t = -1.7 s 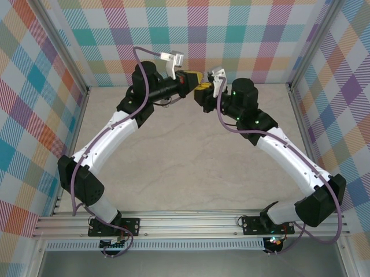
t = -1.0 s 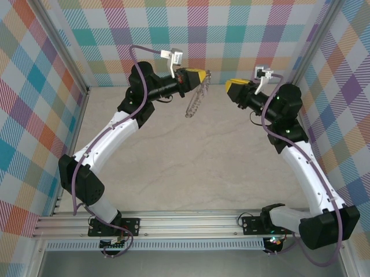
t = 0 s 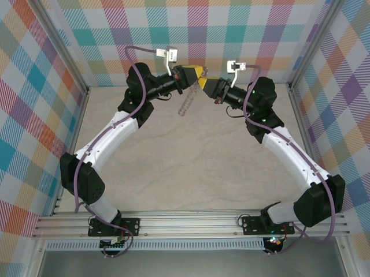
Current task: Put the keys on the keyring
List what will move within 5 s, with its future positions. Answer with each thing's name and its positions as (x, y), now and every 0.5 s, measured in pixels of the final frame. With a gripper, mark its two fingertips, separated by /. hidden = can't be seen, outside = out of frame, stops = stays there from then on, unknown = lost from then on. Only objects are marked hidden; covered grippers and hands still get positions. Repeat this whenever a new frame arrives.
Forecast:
large metal keyring holder: (193, 92) (200, 93) (203, 94) (201, 94) (203, 95) (200, 95) (199, 96) (200, 95) (201, 95) stops
robot's right gripper: (199, 81)/(200, 80) (217, 86)/(219, 85) (218, 63)/(220, 62) (217, 60)/(216, 59) (208, 64)/(208, 64) (208, 65)/(207, 64) (209, 67)/(208, 66) (210, 68)/(209, 67) (210, 68)/(209, 67) (218, 73)/(217, 72) (223, 70)/(222, 68)

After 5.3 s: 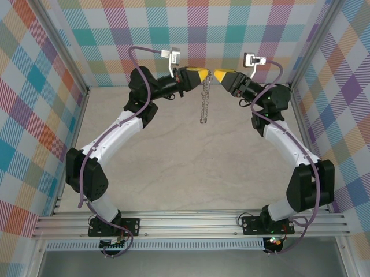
large metal keyring holder: (206, 98) (205, 98) (205, 98) (205, 95) (202, 102) (201, 109) (203, 108) (200, 107) (199, 106) (202, 105) (206, 104)
key with purple tag: (206, 88) (208, 89) (208, 88) (210, 87) (208, 93) (206, 99) (206, 100) (206, 100) (206, 99) (206, 97) (206, 95)
robot's left gripper: (207, 72)/(207, 72) (208, 73)/(208, 73) (208, 73)/(208, 73) (196, 71)/(200, 77) (195, 75)/(196, 79) (198, 85)/(199, 88) (200, 84)/(200, 88) (202, 86)/(202, 89) (203, 87)/(203, 87) (207, 85)/(207, 85) (208, 81)/(208, 81)
robot's right gripper: (216, 72)/(215, 71) (212, 73)/(211, 72) (210, 73)/(210, 73) (208, 73)/(208, 73) (206, 79)/(206, 79) (205, 84)/(205, 84) (204, 84)/(204, 84) (203, 85)/(203, 84) (203, 84)/(203, 84) (207, 88)/(209, 83) (209, 89)/(212, 87)

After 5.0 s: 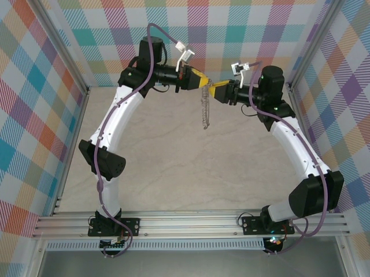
large metal keyring holder: (206, 104) (206, 102) (205, 100) (203, 98) (202, 97) (202, 97) (201, 96) (198, 93) (201, 93) (214, 98) (212, 98)
key with purple tag: (206, 95) (207, 93) (208, 92) (207, 93) (207, 94) (206, 95) (204, 94) (203, 92) (206, 91) (214, 90) (214, 90)
robot's left gripper: (208, 81)/(208, 81) (208, 79)/(208, 79) (211, 76)/(211, 76) (212, 77)/(212, 77) (209, 78)/(209, 78) (209, 77)/(209, 77) (208, 77)/(208, 77) (207, 75)/(207, 75) (207, 74)/(207, 74) (212, 74)/(212, 74) (214, 72)/(214, 72)
robot's right gripper: (209, 89)/(212, 87) (210, 87)/(210, 87) (207, 89)/(207, 89) (208, 89)/(209, 89) (207, 92)/(208, 91) (210, 91)/(210, 91) (207, 90)/(207, 90) (203, 87)/(204, 87) (199, 90)/(202, 89) (234, 79)/(239, 78) (227, 75)/(228, 75)

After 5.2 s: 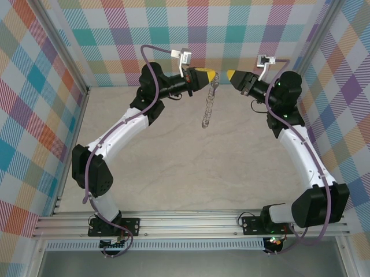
large metal keyring holder: (210, 100) (212, 98) (212, 92) (210, 98) (207, 101) (206, 107) (206, 110) (208, 109) (210, 107) stops
key with purple tag: (213, 90) (214, 87) (213, 86) (214, 87) (212, 91) (210, 96) (208, 99) (208, 100) (210, 100) stops
robot's left gripper: (214, 72)/(214, 72) (213, 69)/(213, 69) (213, 69)/(213, 69) (213, 69)/(213, 69) (199, 64)/(203, 69) (200, 76)/(201, 80) (204, 83)/(205, 87) (207, 84)/(208, 88) (210, 88)/(210, 89) (212, 88)/(212, 88) (213, 87)/(213, 87)
robot's right gripper: (228, 72)/(230, 72) (224, 69)/(225, 69) (216, 72)/(217, 72) (216, 71)/(216, 71) (215, 74)/(215, 73) (211, 87)/(211, 86) (211, 87)/(211, 87) (211, 86)/(211, 86) (211, 86)/(211, 86) (213, 87)/(214, 85) (222, 96)/(224, 94)

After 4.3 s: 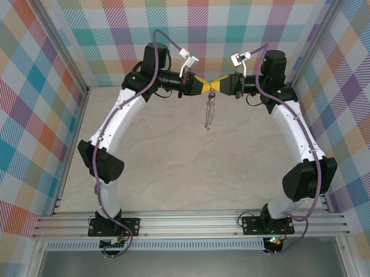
key with purple tag: (211, 100) (211, 101) (211, 102) (211, 102) (212, 101) (213, 101) (214, 100) (214, 97) (214, 94) (214, 92) (214, 91)
robot's right gripper: (211, 86)/(211, 85) (223, 92)/(224, 91) (216, 99)/(217, 96) (211, 100)/(211, 98) (210, 99)/(210, 99) (213, 101)/(213, 101) (213, 99)/(214, 99) (214, 96)/(214, 96) (216, 92)/(216, 91) (213, 96)/(213, 96) (213, 93)/(213, 93)

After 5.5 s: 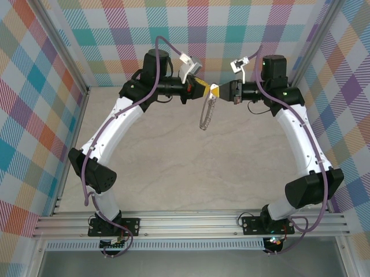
large metal keyring holder: (208, 108) (208, 109) (207, 110) (208, 112) (203, 108) (198, 108) (201, 123) (203, 134) stops
key with purple tag: (213, 92) (214, 91) (214, 91) (212, 92) (205, 95) (200, 106) (201, 132) (201, 153) stops
robot's left gripper: (208, 88)/(208, 88) (208, 87)/(208, 87) (208, 87)/(208, 87) (204, 83)/(207, 88) (178, 84)/(185, 88) (171, 86)/(178, 89) (171, 93)/(179, 95) (171, 94)/(179, 96) (153, 103)/(170, 105) (123, 123)/(145, 123) (115, 143)/(136, 141)
robot's right gripper: (213, 92)/(213, 92) (213, 96)/(213, 96) (214, 90)/(214, 90) (212, 91)/(212, 91) (204, 96)/(204, 96) (201, 113)/(202, 113) (204, 145)/(204, 145) (200, 153)/(203, 155) (217, 135)/(228, 137) (250, 125)/(271, 130) (251, 135)/(271, 138)

